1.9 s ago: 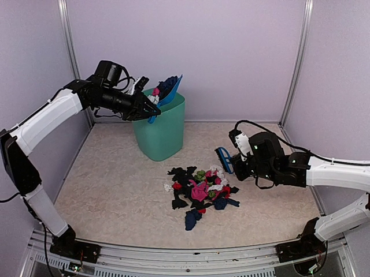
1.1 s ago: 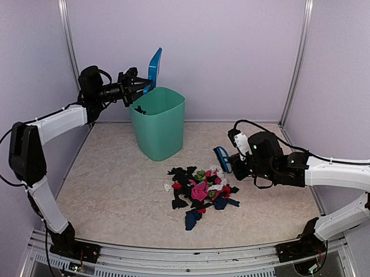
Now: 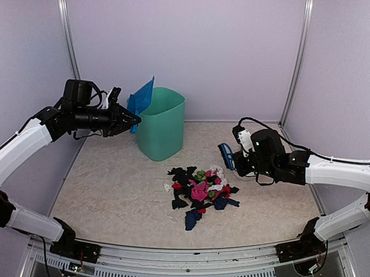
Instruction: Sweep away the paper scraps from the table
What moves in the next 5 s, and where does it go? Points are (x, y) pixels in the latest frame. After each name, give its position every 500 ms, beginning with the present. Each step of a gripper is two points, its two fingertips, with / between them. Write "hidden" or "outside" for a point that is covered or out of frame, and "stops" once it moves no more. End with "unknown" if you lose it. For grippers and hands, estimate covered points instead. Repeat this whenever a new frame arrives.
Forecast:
blue dustpan: (141, 100) (137, 144) (145, 171) (150, 181) (152, 185) (151, 186) (151, 186) (151, 186) (147, 185) (139, 178) (134, 168)
blue hand brush: (228, 156) (232, 154) (234, 151) (235, 149) (235, 148) (235, 151) (235, 153) (235, 155) (229, 154) (201, 152) (175, 165)
robot's left gripper: (138, 123)/(140, 120) (129, 169)/(132, 168) (137, 190)/(141, 190) (142, 201)/(146, 201) (139, 199)/(151, 200) (136, 204)/(152, 205) (140, 201)/(153, 202) (144, 198)/(151, 198) (141, 200)/(145, 201) (131, 193)/(135, 193) (127, 182)/(132, 182)
robot's right gripper: (234, 156)/(235, 155) (237, 154)/(238, 153) (240, 150)/(240, 150) (241, 148)/(242, 148) (241, 148)/(242, 148) (241, 151)/(241, 151) (242, 153)/(242, 152) (242, 155)/(243, 155) (239, 155)/(240, 155) (211, 144)/(212, 144) (180, 162)/(180, 162)

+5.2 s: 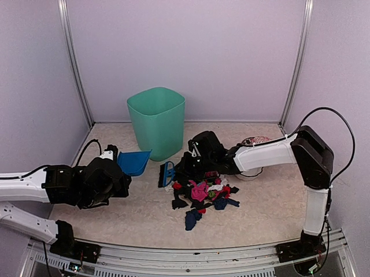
blue dustpan: (132, 164) (131, 166) (138, 171) (141, 172) (144, 176) (149, 192) (157, 213) (167, 227) (180, 227) (187, 218) (189, 210)
blue hand brush: (168, 174) (176, 178) (191, 178) (178, 196) (182, 210) (191, 195) (208, 171) (222, 158) (216, 168) (210, 177) (205, 181)
large pink scrap: (198, 190) (201, 193) (208, 195) (206, 197) hidden (208, 193) (207, 193) (206, 192) (206, 193) (207, 196) (208, 202)
navy scrap: (192, 219) (192, 219) (192, 219) (192, 219) (195, 217) (198, 215) (198, 215) (198, 215) (198, 215) (196, 214) (190, 210)
navy scrap: (224, 203) (225, 203) (228, 203) (228, 203) (228, 203) (228, 203) (228, 203) (228, 203) (228, 204) (229, 206) (231, 208)
robot's left gripper: (125, 179)/(130, 179) (124, 180)/(128, 180) (130, 185)/(134, 186) (132, 186)/(136, 186) (134, 188)/(138, 188) (138, 205)/(143, 206) (143, 225)/(147, 227) (150, 236)/(153, 239) (161, 236)/(165, 239) (171, 227)/(175, 230) (175, 219)/(178, 221)
robot's right gripper: (175, 170)/(176, 170) (187, 177)/(188, 177) (200, 167)/(201, 167) (189, 186)/(190, 186) (187, 207)/(188, 206) (199, 189)/(200, 188) (216, 157)/(217, 157) (228, 156)/(229, 156) (218, 164)/(219, 163) (208, 178)/(209, 177) (202, 184)/(203, 183)

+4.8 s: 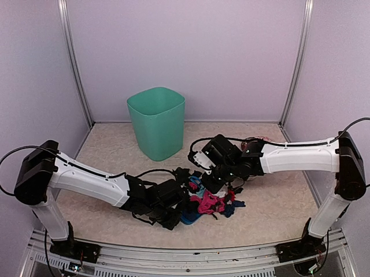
blue dustpan: (189, 211) (189, 207) (188, 203) (186, 190) (185, 164) (176, 122) (172, 100) (164, 87) (155, 77) (151, 71) (139, 103)
blue hand brush: (205, 181) (204, 179) (222, 160) (236, 159) (241, 160) (241, 159) (240, 158) (239, 158) (226, 154) (200, 147) (174, 155)
large pink scrap: (209, 203) (207, 201) (211, 198) (207, 209) (206, 213) stops
navy scrap: (190, 211) (190, 207) (190, 203) (185, 191) (183, 165) (176, 120) (170, 97) (156, 99) (145, 105) hidden hidden
pile of multicoloured scraps: (205, 192) (204, 191) (202, 189) (202, 186) (204, 185) stops
robot's left gripper: (173, 220)/(177, 222) (178, 216)/(181, 218) (177, 212)/(180, 214) (174, 202)/(178, 204) (171, 180)/(175, 182) (159, 130)/(163, 130) (161, 112)/(164, 111) (155, 95)/(155, 92) (151, 87)/(150, 82) (145, 87)/(144, 83) (130, 121)/(131, 119)
robot's right gripper: (203, 183)/(204, 183) (206, 177)/(207, 177) (224, 158)/(225, 158) (243, 157)/(244, 156) (246, 158)/(247, 158) (245, 157)/(246, 157) (244, 157)/(245, 157) (245, 157)/(246, 157) (240, 156)/(241, 156) (210, 145)/(211, 145) (183, 153)/(184, 153)

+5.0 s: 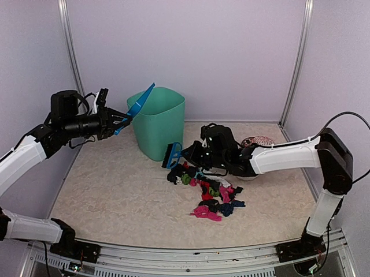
blue dustpan: (139, 104) (132, 139) (141, 159) (149, 178) (163, 206) (169, 224) (168, 227) (183, 223) (193, 221) (198, 216) (194, 211)
blue hand brush: (173, 155) (173, 161) (189, 172) (205, 159) (235, 170) (251, 188) (255, 197) (246, 193) (223, 198) (212, 201) (217, 199)
large pink scrap: (206, 213) (206, 213) (206, 213) (206, 213) (206, 213) (206, 213) (206, 213) (205, 214) (200, 219) (195, 219) (189, 214)
navy scrap: (231, 208) (231, 208) (231, 208) (231, 208) (231, 208) (231, 208) (231, 208) (229, 208) (217, 212) (209, 213) (203, 209)
pile of multicoloured scraps: (205, 184) (205, 184) (210, 187) (211, 188) (211, 188) (211, 188) (211, 188) (210, 188) (200, 192) (195, 193) (192, 189)
robot's left gripper: (130, 121)/(131, 119) (123, 153)/(125, 152) (131, 173)/(134, 173) (137, 192)/(141, 193) (149, 218)/(152, 221) (152, 236)/(155, 239) (151, 235)/(154, 239) (167, 231)/(170, 234) (179, 227)/(182, 230) (181, 223)/(184, 226) (175, 219)/(179, 222)
robot's right gripper: (183, 153)/(184, 153) (182, 159)/(182, 159) (199, 169)/(199, 169) (213, 158)/(213, 159) (249, 160)/(249, 160) (255, 185)/(256, 185) (256, 191)/(257, 190) (246, 186)/(246, 186) (221, 190)/(221, 189) (208, 197)/(208, 197) (217, 193)/(218, 193)

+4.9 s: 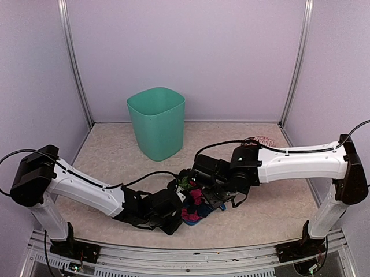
blue dustpan: (194, 212) (191, 204) (188, 190) (183, 164) (176, 126) (169, 106) (163, 94) (156, 85) (152, 70) (140, 71) (128, 91)
blue hand brush: (216, 200) (227, 193) (241, 188) (241, 185) (238, 183) (237, 182) (237, 182) (237, 182) (235, 181) (213, 159) (184, 152)
large pink scrap: (190, 215) (187, 208) (187, 195) (181, 168) (175, 129) (165, 107) (156, 94) (145, 105) hidden hidden hidden
navy scrap: (203, 210) (202, 202) (202, 188) (198, 159) (192, 119) (181, 97) (173, 85) hidden hidden hidden hidden
pile of multicoloured scraps: (193, 190) (192, 186) (196, 183) stops
robot's left gripper: (177, 220)/(180, 222) (175, 215)/(179, 218) (175, 204)/(179, 206) (170, 180)/(174, 182) (163, 143)/(167, 145) (156, 116)/(160, 117) (151, 111)/(153, 109) (149, 106)/(149, 102) (145, 85)/(143, 81) (135, 88)/(134, 85) (117, 107)/(119, 105)
robot's right gripper: (215, 194)/(216, 194) (230, 185)/(231, 185) (247, 182)/(248, 181) (246, 182)/(247, 182) (242, 179)/(243, 179) (241, 179)/(242, 178) (241, 180)/(242, 179) (241, 180)/(242, 179) (241, 179)/(242, 179) (224, 160)/(225, 160) (193, 149)/(194, 149)

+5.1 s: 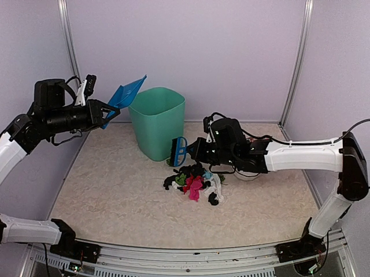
blue dustpan: (125, 96) (121, 120) (125, 127) (131, 133) (137, 137) (140, 143) (144, 159) (149, 174) (158, 193) (165, 211) (168, 213)
blue hand brush: (179, 151) (168, 157) (172, 165) (184, 174) (189, 172) (180, 168) (183, 170) (186, 173) (204, 158) (215, 155) (210, 165)
robot's left gripper: (116, 113)/(119, 111) (112, 137)/(116, 137) (114, 144)/(117, 144) (121, 149)/(125, 149) (127, 154)/(131, 154) (129, 157)/(133, 157) (130, 164)/(135, 165) (136, 188)/(141, 189) (146, 209)/(150, 211) (149, 222)/(153, 224) (151, 223)/(155, 225)
robot's right gripper: (188, 149)/(189, 149) (175, 154)/(176, 155) (177, 161)/(177, 161) (194, 170)/(194, 171) (202, 166)/(203, 166) (177, 163)/(178, 164) (173, 186)/(173, 186) (190, 180)/(191, 180) (211, 147)/(212, 147) (220, 153)/(221, 153) (212, 162)/(212, 161)

